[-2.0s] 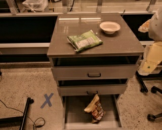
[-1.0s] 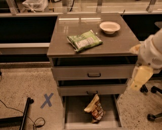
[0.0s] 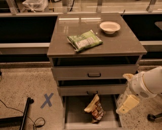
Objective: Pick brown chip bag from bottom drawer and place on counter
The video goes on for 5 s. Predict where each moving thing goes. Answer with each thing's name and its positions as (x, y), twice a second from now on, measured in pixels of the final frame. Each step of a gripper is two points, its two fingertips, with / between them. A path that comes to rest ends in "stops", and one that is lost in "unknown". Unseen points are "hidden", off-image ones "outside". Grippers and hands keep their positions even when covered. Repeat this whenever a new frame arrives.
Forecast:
robot gripper with yellow fingers: (118, 112)/(123, 76) (117, 114)/(123, 79) (113, 121)/(121, 90) (111, 125)/(118, 99) (110, 123)/(118, 98) (111, 120)/(118, 96) (111, 116)/(118, 92) (111, 117)/(117, 93) (110, 118)/(116, 94) (107, 118)/(113, 97) (105, 119)/(111, 98)

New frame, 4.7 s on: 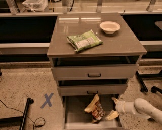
brown chip bag: (95, 109) (95, 109) (95, 109) (95, 109) (95, 109) (94, 110) (93, 110) (94, 113) (97, 115) (99, 99) (106, 86)
robot gripper with yellow fingers: (106, 119)/(112, 98) (105, 119)/(111, 98) (102, 118)/(109, 99) (99, 116)/(106, 98) (96, 112)/(101, 100) (95, 110)/(98, 102) (95, 110)/(97, 105) (97, 113)/(99, 108) (101, 115)/(102, 109) (103, 99)/(104, 94) (109, 85)/(111, 80)

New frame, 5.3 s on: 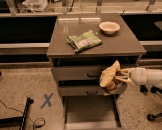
brown chip bag: (111, 78) (116, 70) (116, 65) (117, 53) (118, 41) (117, 30) (114, 22) (112, 19) (117, 21) (119, 22) (118, 23)
robot gripper with yellow fingers: (114, 77)/(117, 72) (120, 68)/(122, 62) (120, 62)/(123, 55) (123, 49)/(125, 41) (125, 35)/(128, 26) (125, 23)/(128, 13) (120, 12)/(124, 3) (119, 10)/(122, 2) (123, 12)/(126, 5) (125, 13)/(128, 7) (123, 13)/(127, 7)

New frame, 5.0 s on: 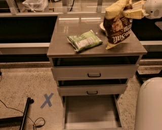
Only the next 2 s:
brown chip bag: (118, 23) (117, 24) (117, 25) (115, 25) (113, 25)
robot gripper with yellow fingers: (123, 13)/(127, 7) (124, 22)/(130, 2) (124, 25)/(131, 0) (125, 25)/(133, 0) (132, 23)/(141, 0)

